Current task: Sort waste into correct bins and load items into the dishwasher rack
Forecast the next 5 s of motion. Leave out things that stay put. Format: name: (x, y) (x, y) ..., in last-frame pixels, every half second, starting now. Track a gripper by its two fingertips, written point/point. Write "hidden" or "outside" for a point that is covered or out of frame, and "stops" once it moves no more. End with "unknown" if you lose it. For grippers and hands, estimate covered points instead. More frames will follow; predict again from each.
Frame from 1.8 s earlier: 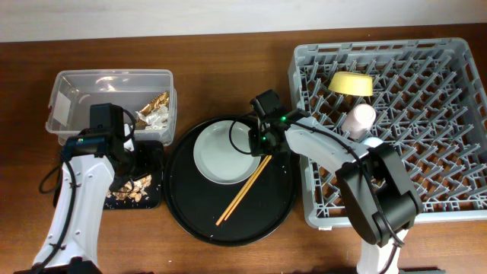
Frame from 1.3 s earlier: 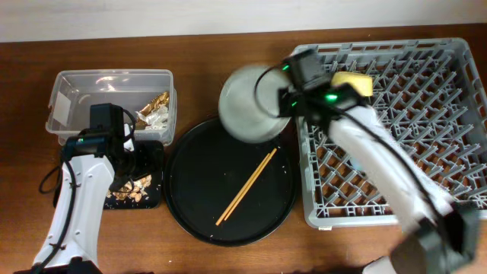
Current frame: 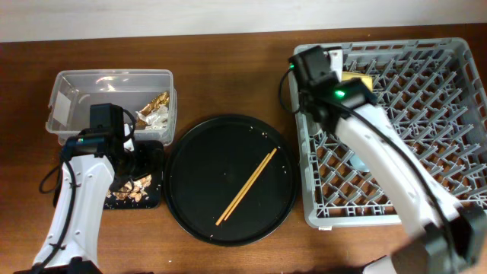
wooden chopstick: (250, 184) (250, 184) (251, 184) (252, 185) (259, 191) (274, 183) (294, 157) (329, 162) (317, 172) (314, 166) (314, 166)
robot's right gripper: (316, 93)/(352, 91) (273, 137)/(306, 133) (249, 185)/(274, 184) (251, 185)/(275, 185) (266, 186)/(281, 187) (270, 186)/(270, 186) (306, 142)/(307, 142) (327, 151)/(327, 151) (313, 149)/(331, 147) (250, 171)/(271, 165) (241, 198)/(254, 196)

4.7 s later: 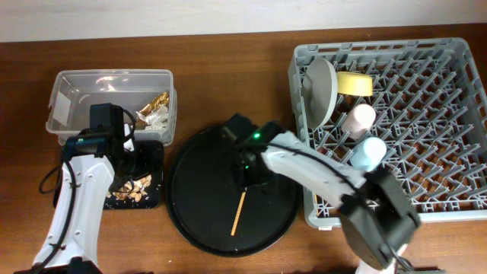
wooden chopstick: (244, 192) (246, 193) (299, 151) (313, 156) (314, 161) stops
robot's left gripper: (128, 178)/(158, 163) (128, 178)/(158, 163) (128, 178)/(158, 163) (128, 178)/(158, 163) (145, 165)/(180, 157) (145, 182)/(184, 181) (129, 190)/(174, 192) stops
robot's right gripper: (241, 189)/(261, 184) (247, 197)/(247, 197) (285, 144)/(286, 143) (319, 148)/(330, 146) (335, 137)/(361, 138) (323, 157)/(360, 152) (330, 175)/(369, 167) (331, 173)/(370, 165) (334, 165)/(375, 155) (329, 170)/(368, 162) (329, 170)/(368, 162)

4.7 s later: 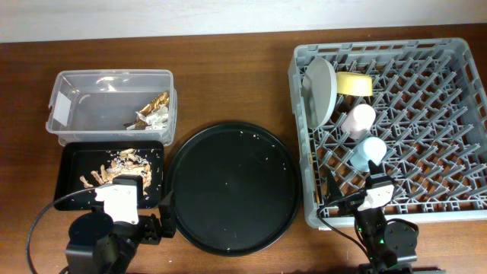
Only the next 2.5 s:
robot's left gripper: (130, 190)/(174, 193) (130, 190)/(174, 193) (127, 180)/(169, 179) (131, 175)/(171, 175) stops

